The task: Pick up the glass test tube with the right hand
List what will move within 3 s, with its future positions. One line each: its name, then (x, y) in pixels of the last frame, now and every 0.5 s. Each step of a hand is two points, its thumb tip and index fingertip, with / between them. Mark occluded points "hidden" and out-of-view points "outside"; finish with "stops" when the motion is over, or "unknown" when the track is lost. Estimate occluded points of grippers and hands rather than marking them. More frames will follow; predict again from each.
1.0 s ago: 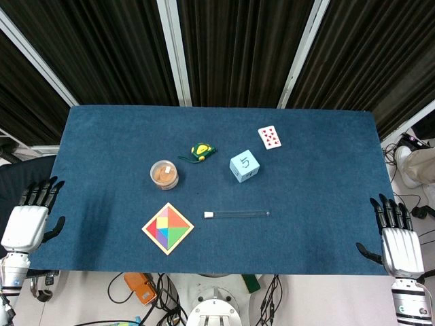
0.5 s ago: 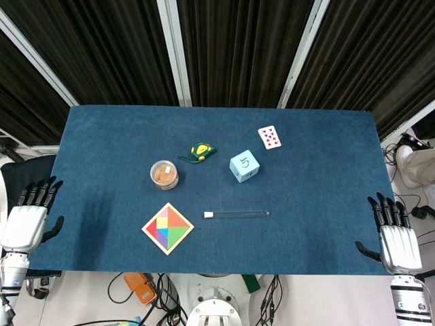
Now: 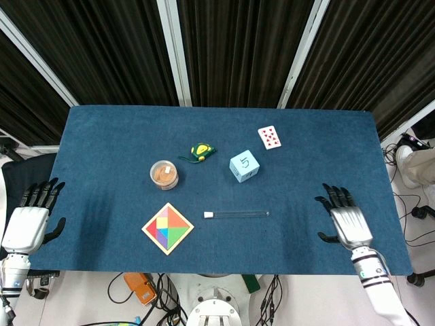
glass test tube with white cap: (237, 214) (237, 214) (237, 214) (236, 213) (235, 213) (232, 205) (228, 193)
right robot hand: (319, 234)/(315, 198) (249, 221)/(243, 199) (237, 219)/(232, 204) (235, 216)/(233, 207) (234, 215)/(232, 208) (229, 210)/(228, 201) (227, 198)/(226, 189)

